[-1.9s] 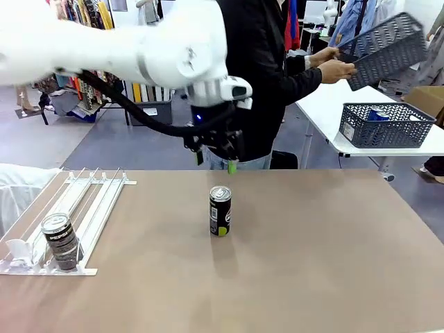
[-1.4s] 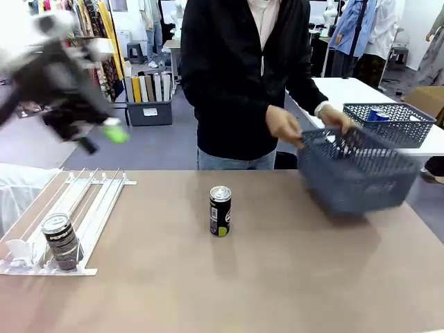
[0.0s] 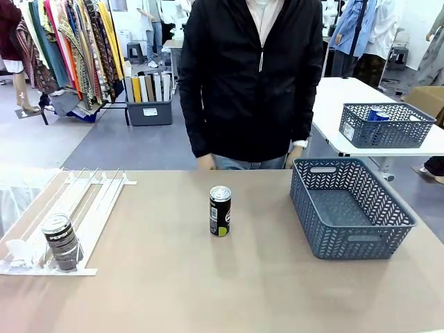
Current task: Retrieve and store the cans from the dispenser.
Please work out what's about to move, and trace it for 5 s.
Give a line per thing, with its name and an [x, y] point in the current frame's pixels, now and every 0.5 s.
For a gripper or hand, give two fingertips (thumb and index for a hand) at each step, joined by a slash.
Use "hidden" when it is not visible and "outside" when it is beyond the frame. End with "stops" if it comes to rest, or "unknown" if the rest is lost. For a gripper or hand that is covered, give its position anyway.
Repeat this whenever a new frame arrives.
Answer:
black and lime Pepsi can: [220, 212] [220, 212] [220, 212] [220, 212] [270, 201] [321, 191] [341, 187] stops
black and lime Pepsi can: [62, 242] [62, 242] [62, 242] [62, 242] [62, 242] [62, 242] [62, 242] [62, 242] [62, 241] [47, 207] [35, 179]
human hand on the left: [214, 169]/[210, 177] [219, 172]/[210, 178] [224, 175]/[210, 180] [228, 178]/[210, 181] [283, 174]/[270, 182] [337, 171]/[330, 183] [345, 160]/[342, 175] [269, 159]/[265, 167] [216, 168]/[211, 174] [211, 168]/[207, 176] [215, 168]/[210, 175]
robot's left gripper: outside outside [54, 190]/[19, 192] [43, 216]/[2, 207] [56, 217]/[17, 210] [76, 224]/[38, 222] [78, 230]/[40, 229] [76, 232]/[40, 231] [72, 234]/[47, 234] [59, 205]/[34, 202] [35, 157]/[6, 152]

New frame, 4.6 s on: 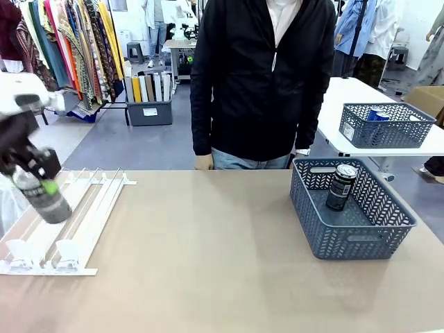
black and lime Pepsi can: [42, 196] [33, 175] [35, 171] [166, 191] [207, 207] [206, 213] [204, 216] [204, 216] [210, 214] [249, 197] [317, 175]
human hand on the left: [212, 167]/[207, 174] [216, 168]/[211, 175] [210, 167]/[205, 175] [200, 171]/[195, 178] [192, 171]/[187, 178] outside outside outside [216, 172]/[205, 186] [252, 175]/[246, 195] [323, 158]/[320, 172]
human hand on the right: [291, 167]/[296, 174] [292, 167]/[297, 174] [287, 167]/[291, 174] [277, 169]/[282, 176] [266, 170]/[271, 176] [267, 169]/[273, 176] [266, 169]/[271, 176] [268, 168]/[273, 175] [269, 167]/[275, 174] [273, 165]/[279, 172] [275, 163]/[280, 169]
robot's left gripper: [52, 190]/[26, 186] [34, 160]/[6, 155] [41, 163]/[13, 157] [185, 190]/[168, 181] [214, 205]/[199, 196] [213, 210]/[198, 201] [215, 209]/[193, 193] [208, 189]/[183, 176] [124, 153]/[99, 162] outside outside

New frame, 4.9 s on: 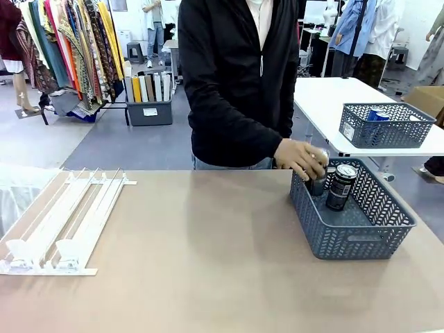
black and lime Pepsi can: [341, 187] [341, 187] [341, 187] [341, 187] [341, 187] [336, 175] [328, 155] [349, 95] [346, 82] [342, 98] [343, 100]
black and lime Pepsi can: [317, 173] [318, 186] [318, 186] [318, 186] [318, 186] [316, 175] [312, 158] [347, 98] [352, 85] [348, 100] [350, 102]
gray perforated plastic basket: [350, 208] [350, 208] [350, 208] [350, 208] [350, 208] [345, 196] [337, 176] [365, 106] [361, 89] [354, 103] [355, 104]
human hand on the left: [327, 160]/[323, 173] [310, 154]/[309, 166] [221, 168]/[214, 173] [215, 170]/[209, 177] [239, 161]/[235, 170] [269, 152]/[268, 164] [291, 147]/[292, 164] [343, 94]/[345, 106] [355, 82]/[357, 90] [346, 99]/[344, 106] [302, 149]/[297, 155]
human hand on the right: [274, 163]/[279, 169] [279, 163]/[284, 170] [287, 167]/[292, 174] [289, 167]/[294, 174] [303, 159]/[311, 164] [312, 145]/[321, 149] [313, 130]/[319, 135] [328, 79]/[331, 85] outside outside [289, 128]/[293, 131]

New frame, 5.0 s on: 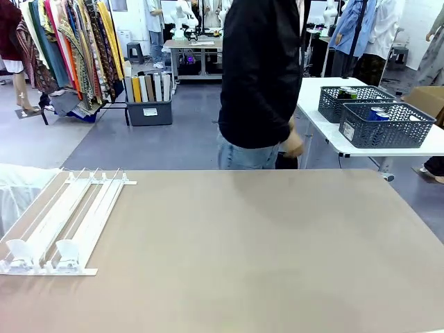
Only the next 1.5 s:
human hand on the left: [302, 149]/[297, 155] [204, 175]/[199, 183] [198, 176]/[192, 183] [208, 172]/[203, 180]
human hand on the right: [289, 128]/[293, 131] [263, 161]/[269, 165] [279, 168]/[284, 173] [294, 169]/[299, 175]

